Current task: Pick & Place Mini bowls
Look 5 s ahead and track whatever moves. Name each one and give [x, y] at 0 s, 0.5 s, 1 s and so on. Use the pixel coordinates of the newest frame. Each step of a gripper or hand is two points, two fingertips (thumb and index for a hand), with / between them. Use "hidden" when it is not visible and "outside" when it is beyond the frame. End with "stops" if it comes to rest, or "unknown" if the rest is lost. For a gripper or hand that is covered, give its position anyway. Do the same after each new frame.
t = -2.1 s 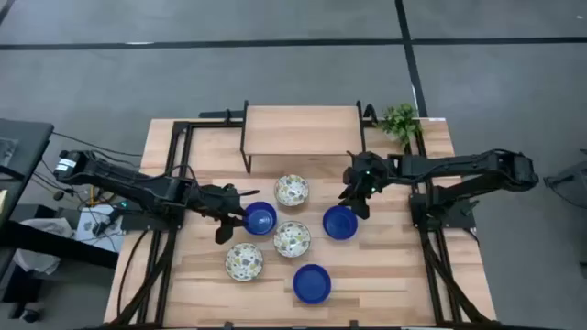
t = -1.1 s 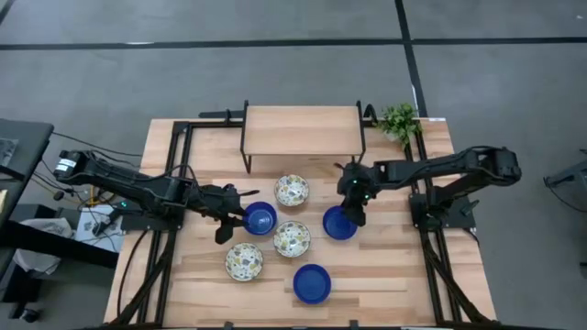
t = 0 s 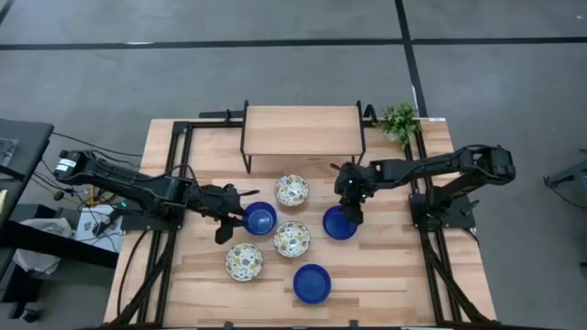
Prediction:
blue bowl: [340, 223] [340, 223] [340, 223] [340, 223] [340, 223] [340, 223] [338, 225] [338, 202] [335, 159] [338, 124] [336, 126]
robot's right gripper: [339, 210]/[340, 204] [340, 214]/[340, 208] [338, 212]/[339, 206] [337, 211]/[338, 205] [338, 210]/[339, 205] [340, 208]/[340, 208] [339, 208]/[339, 208] [336, 184]/[336, 184] [337, 142]/[337, 142] [345, 110]/[345, 110] [343, 115]/[343, 115]

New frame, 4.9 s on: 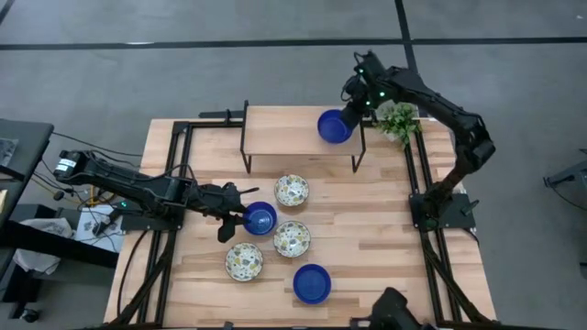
robot's left gripper: [251, 214]/[251, 222] [252, 214]/[252, 221] [252, 214]/[252, 221] [252, 213]/[251, 222] [245, 207]/[246, 215] [245, 199]/[248, 205] [248, 202]/[251, 208] [248, 202]/[251, 208] [247, 204]/[251, 209] [248, 205]/[250, 208] [250, 208]/[250, 209]
robot's right gripper: [343, 114]/[343, 114] [349, 113]/[349, 113] [346, 116]/[349, 114] [347, 107]/[349, 102] [341, 118]/[343, 113] [335, 127]/[336, 121] stops

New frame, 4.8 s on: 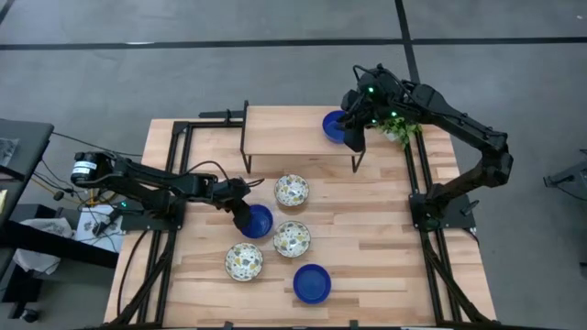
blue bowl: [256, 221] [258, 218] [260, 210] [265, 190] [278, 175] [287, 173] [286, 180] [287, 185] [288, 187] [289, 187] [294, 183]
robot's left gripper: [249, 209]/[250, 209] [252, 205]/[252, 205] [252, 197]/[252, 197] [256, 178]/[256, 178] [267, 163]/[267, 163] [275, 162]/[275, 162] [276, 169]/[276, 169] [276, 173]/[276, 173] [277, 175]/[278, 175] [283, 174]/[283, 175] [282, 174]/[285, 177]
robot's right gripper: [334, 128]/[336, 123] [334, 128]/[336, 123] [331, 133]/[332, 127] [325, 144]/[326, 137] [322, 165]/[320, 158] [321, 177]/[317, 170] [308, 191]/[303, 186] [302, 195]/[298, 190] [305, 198]/[301, 193] [304, 198]/[304, 198] [307, 199]/[307, 199]

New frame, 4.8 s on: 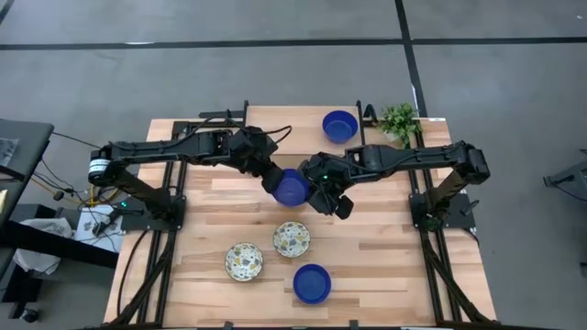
blue bowl: [291, 188] [298, 177] [305, 165] [318, 144] [336, 119] [342, 115] [340, 119] [340, 119] [340, 122] stops
robot's left gripper: [283, 174]/[284, 176] [281, 171]/[285, 177] [271, 153]/[276, 159] [269, 150]/[273, 157] stops
robot's right gripper: [306, 198]/[306, 198] [311, 199]/[311, 199] [318, 193]/[318, 193] [325, 159]/[325, 159] [342, 131]/[342, 131] [342, 133]/[342, 133] [341, 135]/[341, 135] [341, 135]/[341, 135] [341, 135]/[341, 134] [341, 137]/[341, 132] [340, 124]/[340, 119]

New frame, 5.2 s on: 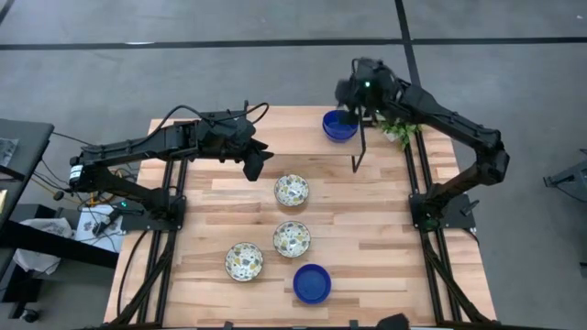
human hand: outside [382, 325]/[384, 314] [370, 328]/[371, 321] [364, 328]/[367, 320] outside outside outside outside outside outside outside
robot's left gripper: [269, 148]/[273, 155] [269, 148]/[273, 155] [269, 148]/[273, 155] [269, 147]/[273, 154] [269, 147]/[273, 154] [271, 159]/[274, 167] [270, 188]/[274, 197] [264, 225]/[264, 236] [244, 224]/[239, 237] [244, 229]/[240, 240] [249, 239]/[245, 249]
robot's right gripper: [339, 88]/[340, 84] [336, 79]/[336, 79] [330, 89]/[330, 89] [330, 97]/[330, 97] [330, 95]/[330, 95] [339, 98]/[339, 98] [331, 142]/[331, 142] [337, 187]/[337, 187] [328, 224]/[328, 224] [328, 250]/[328, 250] [322, 265]/[323, 258]

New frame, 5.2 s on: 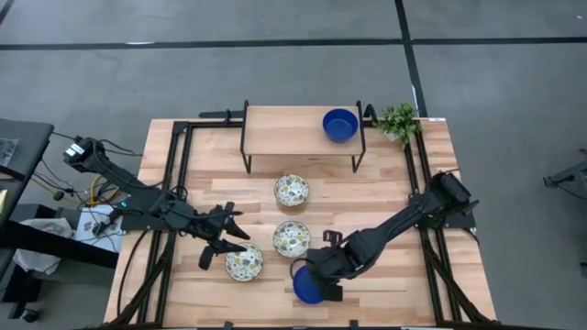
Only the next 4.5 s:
blue bowl: [312, 284] [312, 284] [312, 284] [312, 284] [312, 284] [312, 284] [312, 284] [314, 288] [319, 279] [324, 231]
robot's right gripper: [320, 271]/[321, 265] [313, 269]/[314, 262] [311, 265]/[311, 258] [310, 265]/[311, 259] [313, 268]/[313, 262] [313, 269]/[314, 263] [314, 266]/[314, 265] [316, 268]/[316, 268] [322, 258]/[322, 258] [332, 214]/[332, 214]

